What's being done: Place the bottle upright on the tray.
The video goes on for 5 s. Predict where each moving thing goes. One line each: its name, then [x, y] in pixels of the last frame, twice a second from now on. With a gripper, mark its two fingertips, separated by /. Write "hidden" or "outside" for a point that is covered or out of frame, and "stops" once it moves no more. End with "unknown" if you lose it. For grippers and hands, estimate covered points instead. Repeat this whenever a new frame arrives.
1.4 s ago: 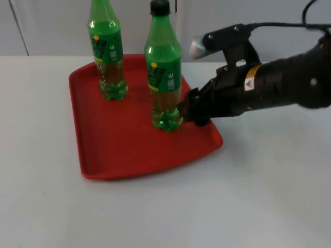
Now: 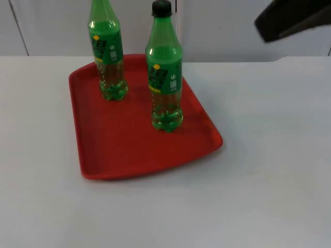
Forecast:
robot's right gripper: [275, 20]/[303, 12] outside outside outside outside outside outside outside outside outside outside

